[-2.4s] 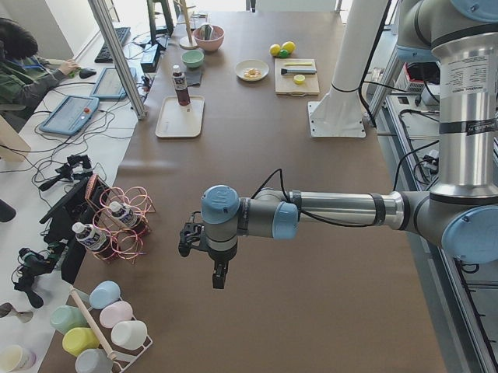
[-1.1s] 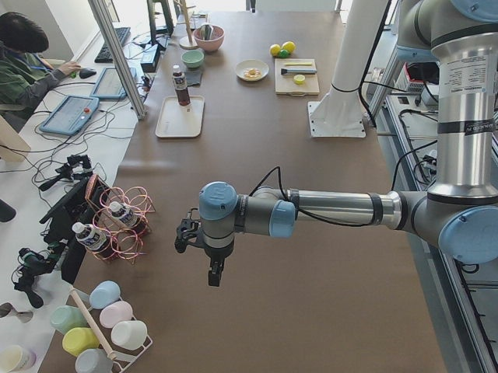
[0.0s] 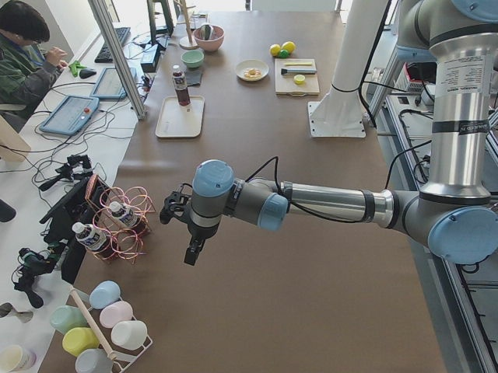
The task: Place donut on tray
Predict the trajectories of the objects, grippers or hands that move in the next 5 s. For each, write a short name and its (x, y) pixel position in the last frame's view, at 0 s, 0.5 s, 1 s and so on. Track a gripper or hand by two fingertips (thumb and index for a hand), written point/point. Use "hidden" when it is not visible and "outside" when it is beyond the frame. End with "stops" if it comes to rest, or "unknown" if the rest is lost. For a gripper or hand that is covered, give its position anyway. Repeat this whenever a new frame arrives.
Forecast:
white round plate: (252, 70) (252, 70) (252, 70) (252, 70) (252, 70) (253, 70) (253, 71) (248, 73) (240, 82) (237, 89) (235, 97)
golden donut: (252, 73) (252, 73) (252, 73) (252, 73) (252, 73) (253, 73) (253, 74) (248, 77) (240, 85) (238, 92) (235, 100)
human hand on the left: (62, 53)/(67, 54) (40, 40)/(43, 39) (34, 38)/(36, 37) (53, 55)/(57, 55) outside outside outside outside outside outside outside
human hand on the right: (57, 51)/(61, 50) (60, 59)/(64, 58) (61, 63)/(66, 63) (60, 62)/(65, 63) (56, 55)/(60, 55) (48, 44)/(51, 41) (40, 32)/(42, 28) (35, 25)/(35, 20) (31, 23)/(30, 19) (43, 45)/(45, 43) (55, 66)/(60, 68)
robot's left gripper: (192, 261)/(204, 235) (184, 250)/(197, 225) (181, 225)/(193, 201) (182, 213)/(193, 190) (182, 212)/(192, 188) (181, 211)/(192, 188) (181, 210)/(192, 187) (182, 208)/(193, 185) (185, 194)/(191, 170) (198, 163)/(199, 141) (210, 148)/(210, 127)
robot's right gripper: (246, 10)/(244, 2) (240, 18)/(237, 11) (237, 42)/(235, 35) (243, 60)/(243, 53) (251, 61)/(251, 56) (252, 64)/(252, 60) (252, 64)/(252, 62) (249, 64)/(249, 64) (241, 74)/(241, 74) (238, 85)/(238, 85) (237, 88)/(237, 88)

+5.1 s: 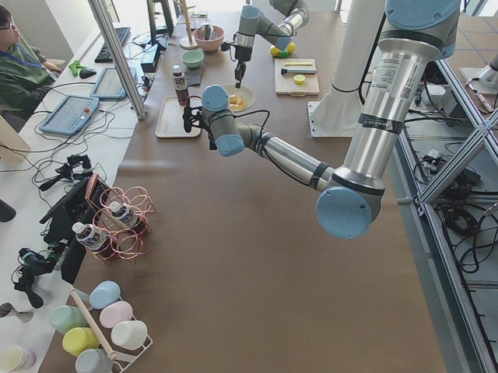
white round plate: (234, 98) (233, 103) (231, 107) (229, 112) stops
golden donut: (234, 101) hidden hidden hidden hidden hidden hidden (225, 124) stops
human hand on the right: (57, 69)/(62, 72) (57, 69)/(63, 70) (57, 68)/(64, 69) (57, 68)/(64, 69) (56, 69)/(61, 71) outside outside outside outside (57, 47)/(61, 46) (56, 46)/(61, 45)
robot's left gripper: (212, 147)/(212, 126) (216, 142)/(216, 124) (218, 140)/(219, 124) (220, 139)/(221, 126) (223, 138)/(223, 131) (224, 135)/(224, 134) (228, 130)/(228, 130) (230, 130)/(231, 122) (229, 138)/(229, 127) stops
robot's right gripper: (237, 88)/(237, 88) (239, 90)/(239, 90) (237, 98)/(237, 97) stops

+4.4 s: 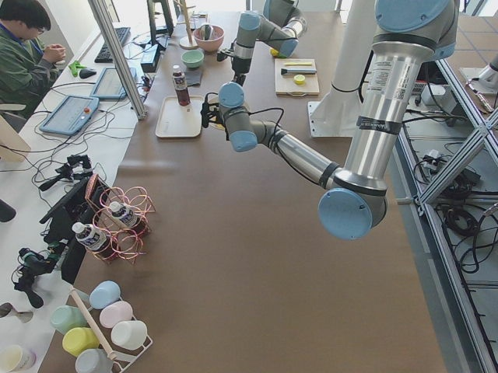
white round plate: (228, 114) (228, 114) (228, 113) (227, 111) (225, 113) (222, 115) (218, 117) (199, 117) (180, 117) (171, 117) (172, 118)
golden donut: (225, 123) (225, 122) (225, 122) (225, 120) (223, 122) (222, 124) (218, 126) (201, 124) (183, 123) (175, 123) (176, 123)
robot's left gripper: (229, 137)/(229, 127) (229, 136)/(229, 128) (229, 131)/(229, 130) (229, 127)/(229, 127) (229, 127)/(229, 127) (228, 130)/(228, 129) (221, 136)/(221, 135) (201, 134)/(201, 133) (183, 133)/(182, 132) (173, 132)/(173, 131) (179, 132)/(179, 132)
robot's right gripper: (234, 99)/(235, 99) (234, 99)/(235, 99) (234, 99)/(235, 99) (235, 99)/(235, 99) (232, 99)/(236, 95) (230, 94)/(237, 88) (232, 83)/(238, 77) (229, 67)/(233, 61) (227, 49)/(228, 42) (228, 29)/(226, 22) (234, 22)/(230, 14)

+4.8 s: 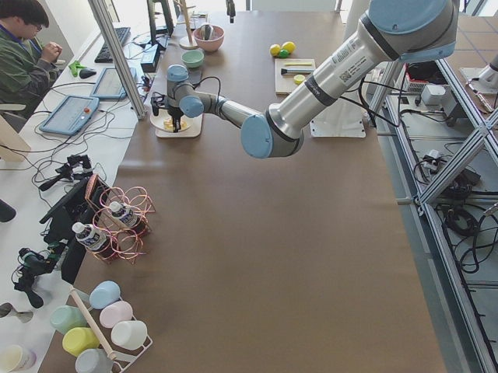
golden donut: (175, 124) (178, 123) (181, 122) stops
robot's left gripper: (176, 133)/(176, 132) (183, 128)/(183, 128) (184, 124)/(183, 122) (183, 134)/(182, 119) (179, 161)/(183, 144) (185, 220)/(194, 198) (211, 286)/(221, 257) (225, 319)/(234, 286) (224, 321)/(233, 288) (221, 319)/(230, 286) (219, 292)/(225, 263)
robot's right gripper: (231, 24)/(228, 17) (236, 18)/(232, 11) (239, 10)/(235, 3) (244, 4)/outside (251, 5)/outside (253, 7)/outside stops

